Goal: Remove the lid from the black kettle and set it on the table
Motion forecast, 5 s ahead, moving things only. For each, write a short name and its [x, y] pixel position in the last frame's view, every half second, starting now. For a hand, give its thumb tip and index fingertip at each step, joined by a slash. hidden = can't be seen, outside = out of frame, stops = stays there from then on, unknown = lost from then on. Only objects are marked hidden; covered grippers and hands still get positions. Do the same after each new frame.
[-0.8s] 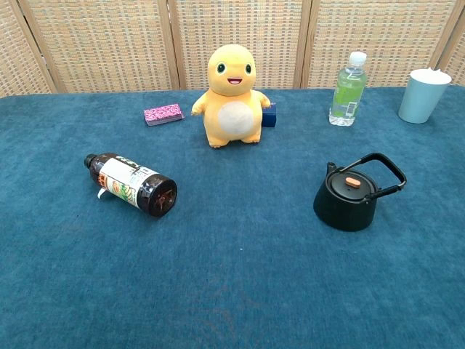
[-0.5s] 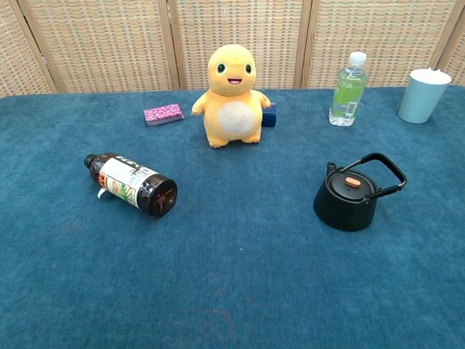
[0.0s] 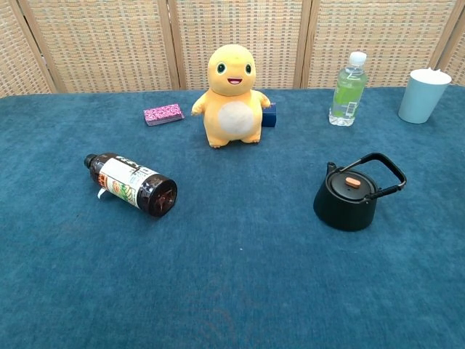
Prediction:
black lid with orange knob: [351, 185] [351, 185] [351, 185] [351, 185] [351, 185] [350, 186] [348, 187] [339, 172] [302, 196] [292, 216] [291, 226]
five-fingered robot hand: outside [404, 130]/[387, 105] [367, 164]/[357, 144] [358, 181]/[351, 165] [357, 186]/[352, 173] [355, 187]/[350, 176] [353, 186]/[349, 178] [346, 170]/[341, 162] [309, 193]/[301, 185] [304, 213]/[280, 179] [307, 224]/[272, 169]

